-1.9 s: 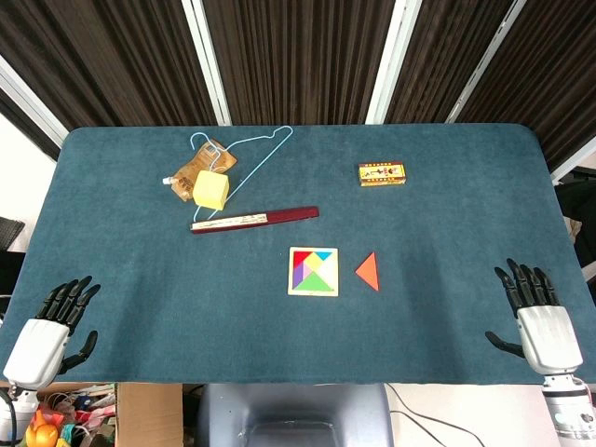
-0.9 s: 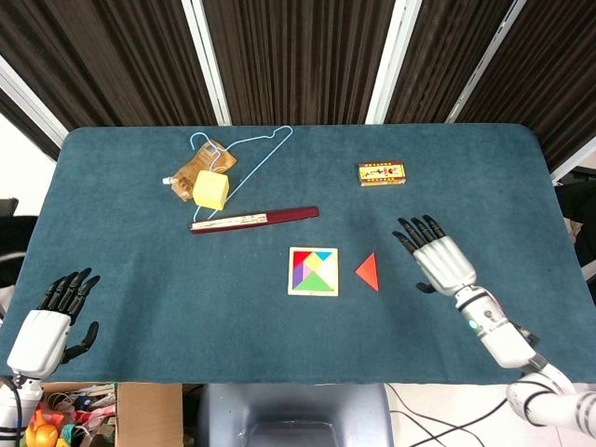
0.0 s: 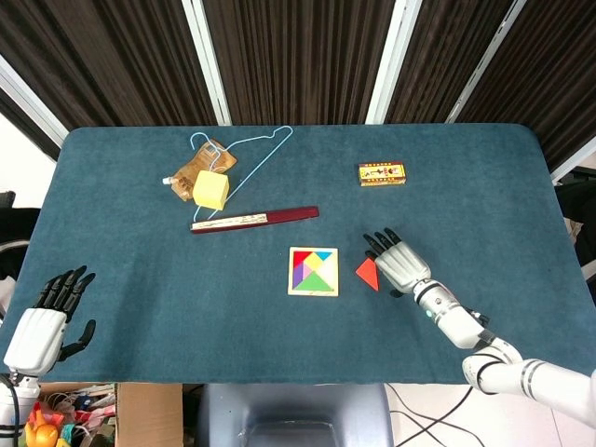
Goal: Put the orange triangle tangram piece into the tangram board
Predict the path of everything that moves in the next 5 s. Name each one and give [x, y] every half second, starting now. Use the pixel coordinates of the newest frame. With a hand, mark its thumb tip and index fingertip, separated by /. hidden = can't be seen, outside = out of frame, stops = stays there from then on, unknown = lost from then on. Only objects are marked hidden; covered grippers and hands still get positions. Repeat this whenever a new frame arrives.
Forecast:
orange triangle tangram piece: [368, 271] [368, 271] [368, 271] [369, 273] [371, 279] [372, 280] [358, 273] [339, 270] [328, 268] stops
right hand: [391, 292]/[366, 252] [381, 287]/[356, 253] [380, 287]/[357, 256] [380, 286]/[359, 258] [381, 287]/[361, 261] [381, 286]/[362, 259] [369, 281]/[349, 251] [346, 277]/[324, 251] [334, 276]/[313, 253] stops

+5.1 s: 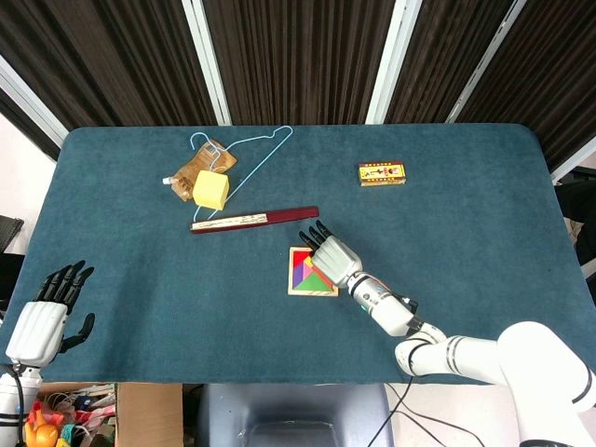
right hand: [332, 277]/[311, 254] [335, 277]/[312, 252] [343, 275]/[322, 250] [340, 276]/[319, 252] [340, 276]/[318, 251] [336, 276]/[315, 252] [336, 278]/[315, 254] [339, 278]/[318, 254] [338, 288]/[311, 263] [334, 303]/[307, 283] [334, 305]/[308, 286]

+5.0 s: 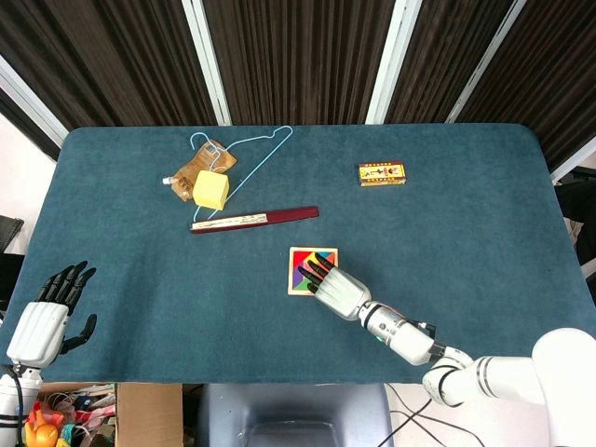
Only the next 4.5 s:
right hand: [334, 305]/[308, 286] [341, 302]/[315, 280] [345, 301]/[319, 279] [347, 288]/[319, 263] [343, 285]/[317, 261] [346, 285]/[319, 261] [349, 286]/[324, 262] [365, 290]/[337, 259] [427, 313]/[408, 256] [504, 332]/[522, 268]

